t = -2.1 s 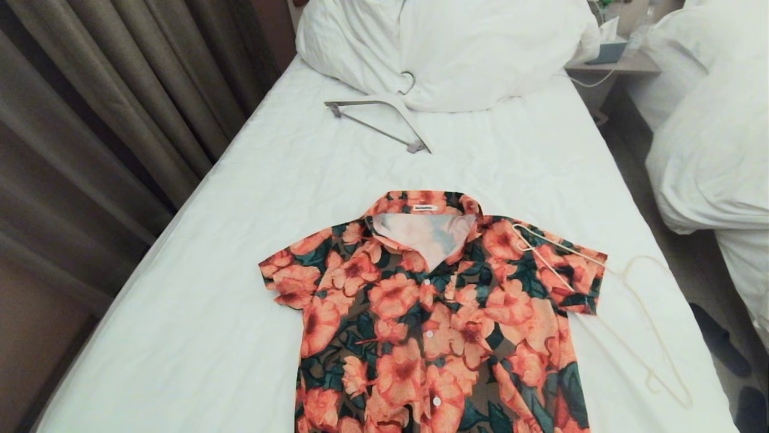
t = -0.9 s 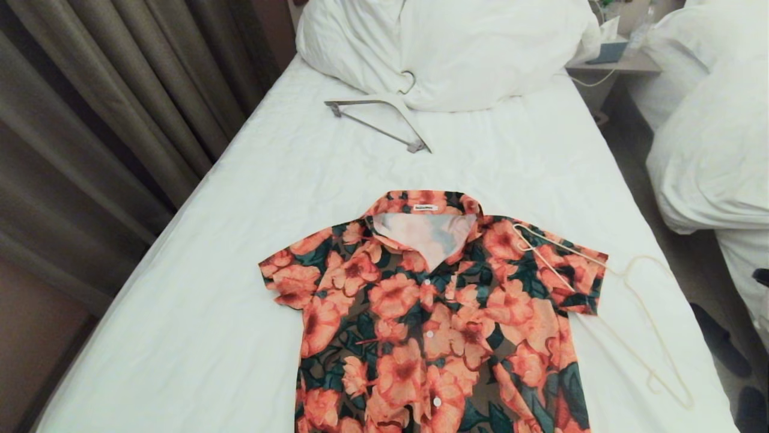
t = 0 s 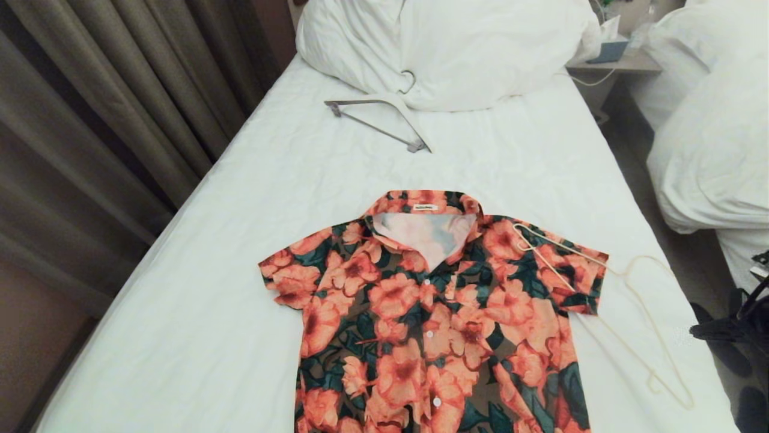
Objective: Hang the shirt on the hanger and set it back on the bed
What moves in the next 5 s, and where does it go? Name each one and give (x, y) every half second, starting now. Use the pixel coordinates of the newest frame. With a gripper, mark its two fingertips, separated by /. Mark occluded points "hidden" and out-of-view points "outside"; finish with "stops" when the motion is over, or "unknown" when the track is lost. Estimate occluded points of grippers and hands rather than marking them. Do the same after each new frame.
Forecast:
thin cream wire hanger: (614, 306) (614, 306) (614, 306) (611, 305) (607, 305) (605, 304) (602, 303) (605, 301) (611, 275) (618, 248) (605, 240)
robot's right gripper: (695, 334)/(696, 335) (684, 316)/(704, 333) (659, 308)/(676, 325) (646, 300)/(645, 314) (632, 300)/(627, 310) (617, 303)/(611, 311) (606, 306)/(601, 310) (608, 309)/(605, 311) (641, 289)/(641, 289) (634, 264)/(634, 263) (590, 248)/(590, 246)

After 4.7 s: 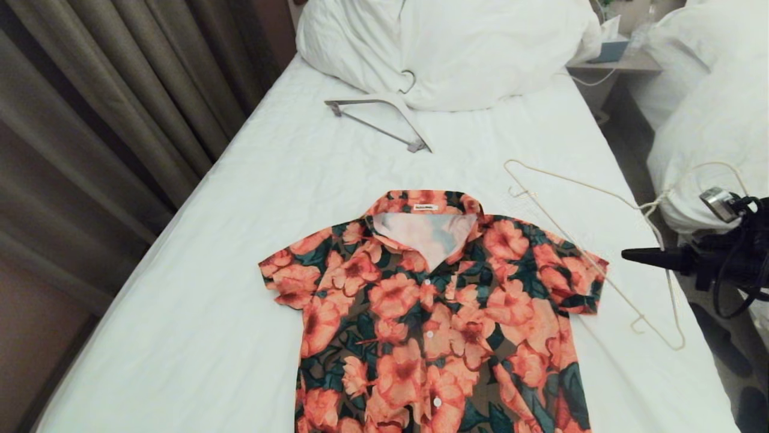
thin cream wire hanger: (620, 239) (597, 240) (574, 241) (561, 236) (594, 211) (624, 205) (619, 207) (615, 209) (614, 209) (602, 213) (582, 224)
robot's left gripper: outside outside outside (105, 422)/(106, 422) (265, 306)/(266, 307) (367, 236)/(367, 236) (382, 241)/(394, 240) (363, 233)/(394, 230) (362, 229)/(400, 225) (372, 226)/(392, 224) (379, 220)/(380, 220)
robot's right gripper: (623, 256)/(623, 255) (571, 248)/(570, 246) (552, 289)/(552, 286) (562, 262)/(562, 259) (592, 230)/(592, 228) (623, 227)/(623, 225) (620, 225)/(620, 224) (614, 227)/(614, 226) (614, 229)/(613, 227) (606, 231)/(605, 230) (586, 240)/(586, 238)

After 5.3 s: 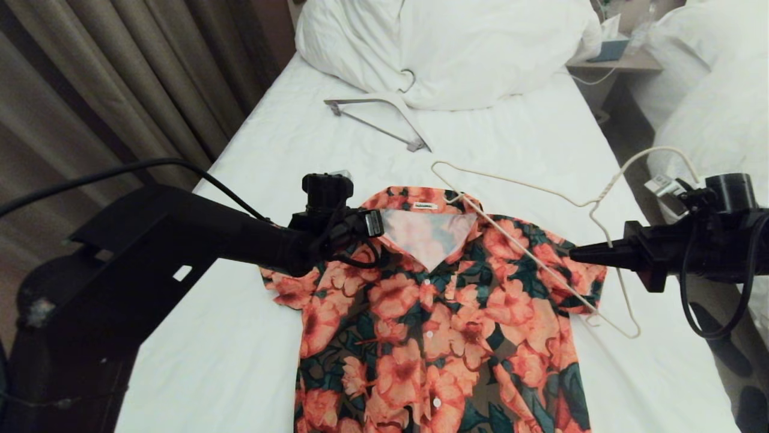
floral shirt: (434, 314) (434, 312) (435, 310) (439, 310) (447, 313) (456, 316) (454, 314) (451, 312) (442, 312) (432, 312) (420, 313)
thin cream wire hanger: (568, 236) (537, 255) (507, 267) (498, 270) (507, 265) (514, 253) (514, 251) (514, 249) (497, 251) (476, 254) (451, 257)
robot's left gripper: (373, 220)/(374, 220) (365, 207)/(366, 207) (383, 195)/(384, 194) (425, 194)/(426, 194) (481, 205)/(483, 205) (558, 233)/(560, 234) (616, 302)/(619, 303) (602, 262)/(612, 264) (547, 265)/(633, 296) (439, 284)/(509, 322) (224, 210)/(226, 211)
robot's right gripper: (571, 257)/(570, 255) (545, 277)/(545, 275) (523, 286)/(523, 285) (515, 287)/(514, 286) (520, 280)/(520, 279) (517, 280)/(517, 278) (522, 274)/(521, 272) (533, 279)/(532, 276) (537, 266)/(536, 263) (526, 266)/(524, 263) (458, 303)/(457, 300)

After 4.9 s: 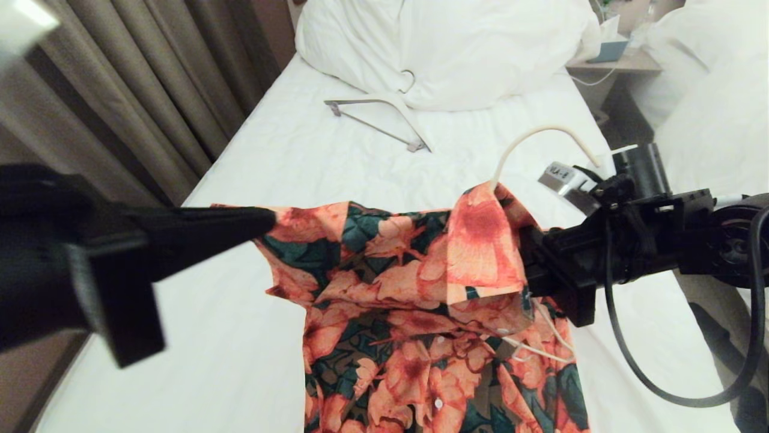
floral shirt: (423, 313) (403, 318) (397, 331) (399, 341) (408, 344) (413, 345) (417, 349) (416, 350) (406, 341) (396, 327) (386, 308)
thin cream wire hanger: (458, 256) (412, 265) (400, 290) (404, 305) (418, 306) (422, 303) (419, 301) (407, 296) (387, 278) (371, 251) (358, 224)
robot's left gripper: (267, 223)/(268, 224) (132, 238)/(148, 257) (213, 226)/(256, 306) (307, 238)/(377, 330) (358, 260)/(434, 352) (372, 278)/(427, 346) (395, 300)/(403, 309) (398, 289)/(406, 298) (391, 287)/(395, 292) (378, 266)/(383, 271) (372, 200)/(377, 203)
robot's right gripper: (468, 296)/(467, 293) (435, 312)/(434, 309) (423, 348)/(422, 343) (429, 370)/(428, 366) (440, 370)/(438, 365) (447, 372)/(446, 367) (447, 357)/(445, 351) (456, 373)/(448, 343) (487, 302)/(503, 263) (552, 189)/(604, 182) (592, 184)/(604, 184)

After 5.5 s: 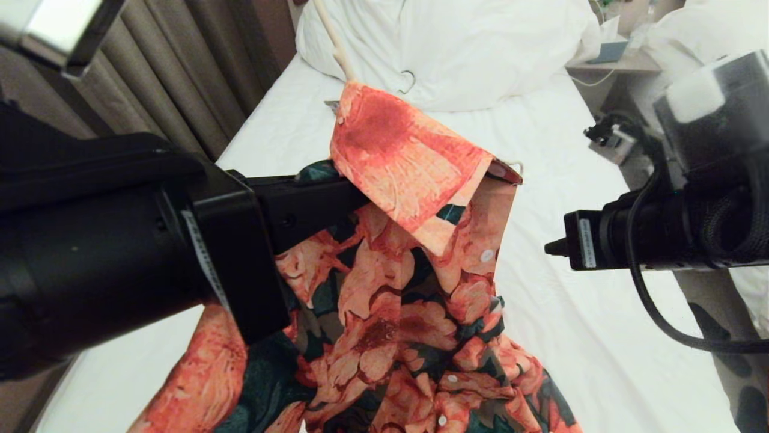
floral shirt: (375, 289) (377, 283) (377, 283) (373, 277) (373, 286) (385, 297) (400, 300) (412, 294) (433, 271) (447, 248) (441, 236)
thin cream wire hanger: (345, 196) (350, 187) (351, 186) (344, 179) (352, 186) (378, 204) (397, 214) (400, 212) (408, 181) (419, 165) hidden
robot's left gripper: (370, 183)/(375, 186) (375, 174)/(380, 176) (375, 175)/(380, 177) (365, 164)/(371, 166) (365, 163)/(370, 164) (394, 190)/(399, 191) (415, 217)/(420, 218) (407, 203)/(412, 204) (424, 165)/(429, 165) (438, 165)/(443, 165) (429, 129)/(434, 128)
robot's right gripper: (550, 252)/(551, 252) (496, 272)/(522, 266) (448, 264)/(493, 250) (427, 261)/(455, 252) (489, 239)/(490, 239) (513, 217)/(514, 216) (530, 199)/(531, 199) (545, 185)/(546, 185) (533, 132)/(535, 132) (505, 111)/(507, 111) (476, 132)/(478, 132)

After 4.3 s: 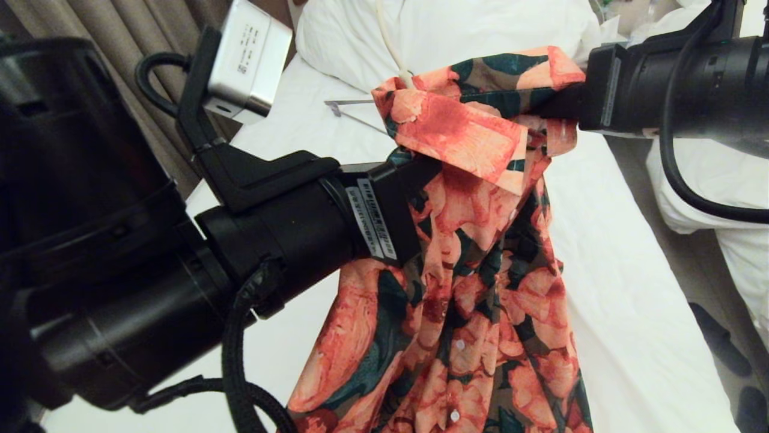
floral shirt: (449, 253) (443, 240) (433, 230) (418, 228) (419, 238) (419, 246) (416, 243) (416, 243) (417, 243) (421, 244) (425, 247)
robot's left gripper: (433, 165)/(438, 165) (437, 144)/(442, 143) (412, 88)/(417, 86) (401, 45)/(404, 44) (402, 45)/(404, 44) (410, 57)/(412, 56) (412, 59)/(415, 57) (411, 56)/(413, 54) (410, 54)/(412, 52) (412, 57)/(415, 56) (416, 63)/(418, 61)
robot's right gripper: (521, 110)/(522, 111) (481, 124)/(483, 124) (474, 137)/(476, 137) (494, 97)/(496, 97) (494, 100)/(496, 100) (495, 118)/(497, 118) (482, 143)/(484, 143) (457, 157)/(491, 157) (472, 168)/(525, 166) (499, 164)/(558, 166) (509, 154)/(563, 163)

